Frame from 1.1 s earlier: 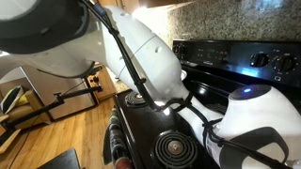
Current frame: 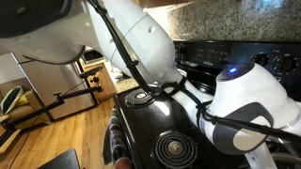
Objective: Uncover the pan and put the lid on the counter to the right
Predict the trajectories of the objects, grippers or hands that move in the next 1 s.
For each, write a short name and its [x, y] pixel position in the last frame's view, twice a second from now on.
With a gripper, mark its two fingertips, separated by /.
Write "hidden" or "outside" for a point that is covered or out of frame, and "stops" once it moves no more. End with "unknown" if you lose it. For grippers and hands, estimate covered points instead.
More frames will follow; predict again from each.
gripper: outside outside/[274, 123] [270, 123]/[246, 109]

